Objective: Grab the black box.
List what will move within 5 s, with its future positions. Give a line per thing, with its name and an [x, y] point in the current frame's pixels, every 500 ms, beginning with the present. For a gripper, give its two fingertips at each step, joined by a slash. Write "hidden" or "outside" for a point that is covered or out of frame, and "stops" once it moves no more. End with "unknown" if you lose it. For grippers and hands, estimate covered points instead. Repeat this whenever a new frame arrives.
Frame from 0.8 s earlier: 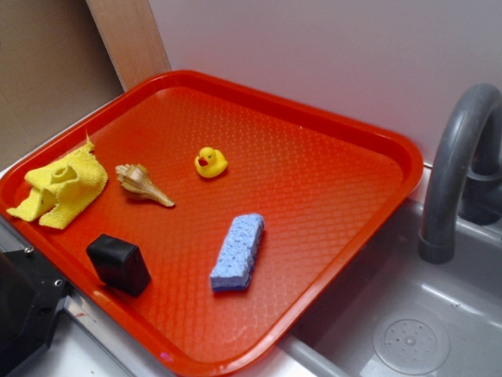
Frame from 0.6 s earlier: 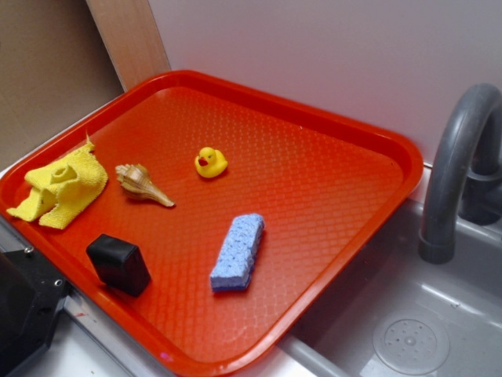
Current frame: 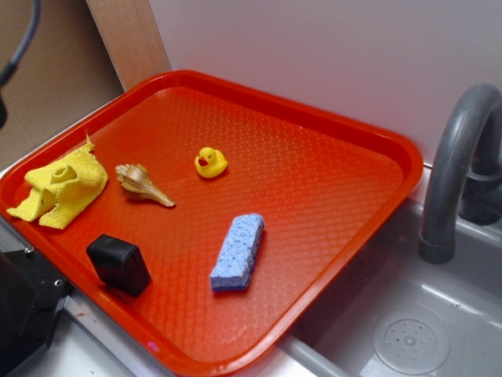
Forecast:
robot's right gripper: outside [43, 124]/[27, 175] [112, 177]/[81, 232] [152, 200]/[120, 249] [149, 209]/[109, 256] [121, 126]/[82, 178] [109, 164]/[59, 220] [128, 193]/[82, 242] [131, 215]/[85, 264] [125, 222]/[78, 275] [147, 245]/[103, 296]

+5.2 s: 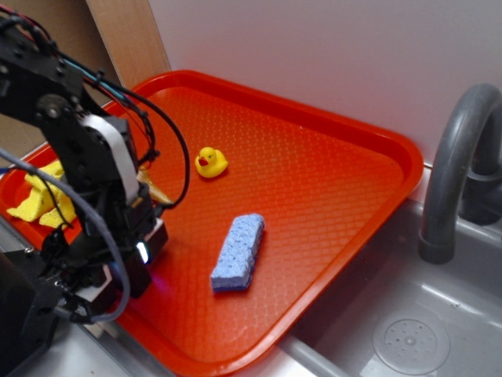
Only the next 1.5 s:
black box: [120, 265] [113, 238] [104, 152] hidden
robot's right gripper: [151, 260]/[112, 305] [142, 258]/[113, 291] [111, 78]/[108, 104] outside

